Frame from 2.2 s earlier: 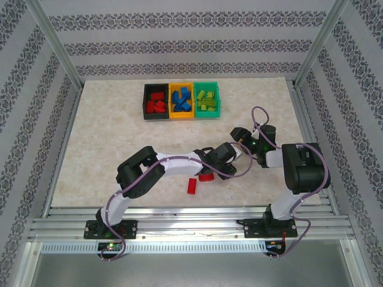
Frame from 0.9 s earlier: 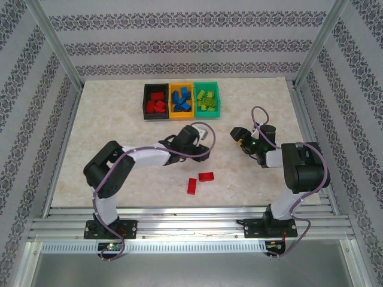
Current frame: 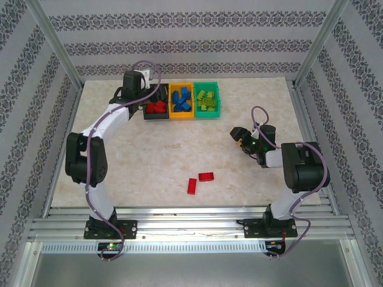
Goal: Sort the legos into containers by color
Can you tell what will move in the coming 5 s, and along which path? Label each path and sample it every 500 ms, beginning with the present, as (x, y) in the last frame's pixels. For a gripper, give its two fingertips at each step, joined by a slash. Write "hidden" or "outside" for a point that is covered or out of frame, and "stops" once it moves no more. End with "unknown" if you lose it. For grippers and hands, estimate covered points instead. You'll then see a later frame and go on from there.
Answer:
red lego brick: (206, 176) (206, 176) (206, 176) (206, 176) (206, 176) hidden hidden hidden (193, 146) (173, 130) (162, 112)
robot's left gripper: (156, 91)/(163, 90) (151, 91)/(162, 88) (155, 119)/(168, 117) (178, 150)/(190, 154) (201, 156)/(210, 166) (205, 169)/(212, 181) (204, 172)/(209, 183) (203, 175)/(206, 180) (199, 159)/(203, 164) (171, 128)/(176, 130) (160, 111)/(164, 110)

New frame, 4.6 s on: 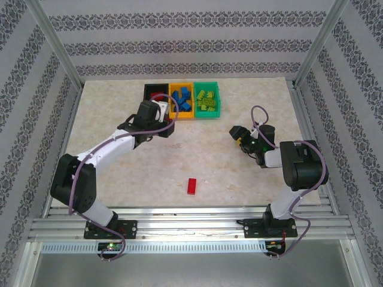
red lego brick: (167, 125) (160, 109) (158, 97) stops
red lego brick: (191, 186) (191, 186) (191, 186) (191, 186) (191, 186) (191, 186) (191, 186) (191, 186) (191, 186) (188, 172) (184, 158)
robot's left gripper: (166, 125)/(172, 126) (159, 108)/(163, 107) (157, 90)/(161, 88) (150, 97)/(159, 92) (146, 100)/(156, 95) (147, 103)/(157, 100) stops
robot's right gripper: (230, 130)/(235, 139) (230, 130)/(235, 139) (229, 130)/(235, 138) (229, 130)/(235, 138) (227, 130)/(234, 138) (206, 136)/(219, 141) (184, 143)/(198, 139) (177, 170)/(192, 161) (184, 191)/(200, 182) (189, 188)/(197, 183) (188, 178)/(192, 176)

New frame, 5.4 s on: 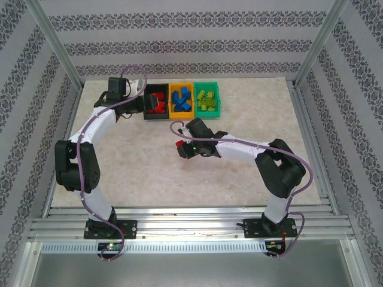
red lego brick: (181, 147) (171, 133) (162, 108) (155, 94) (153, 99) stops
robot's left gripper: (145, 105)/(156, 102) (143, 105)/(155, 103) (141, 104)/(153, 102) (138, 102)/(150, 100) (134, 100)/(146, 97) (134, 100)/(146, 96) (136, 101)/(147, 97) (134, 100)/(145, 96) (128, 100)/(142, 96) (109, 102)/(129, 97) (103, 141)/(123, 136)
robot's right gripper: (180, 151)/(184, 150) (170, 137)/(174, 135) (161, 113)/(165, 112) (154, 98)/(158, 98) (158, 90)/(166, 90) (156, 100)/(167, 99) (178, 116)/(189, 113) (236, 123)/(254, 126) (262, 130)/(283, 135) (254, 134)/(275, 136) (245, 135)/(266, 135)

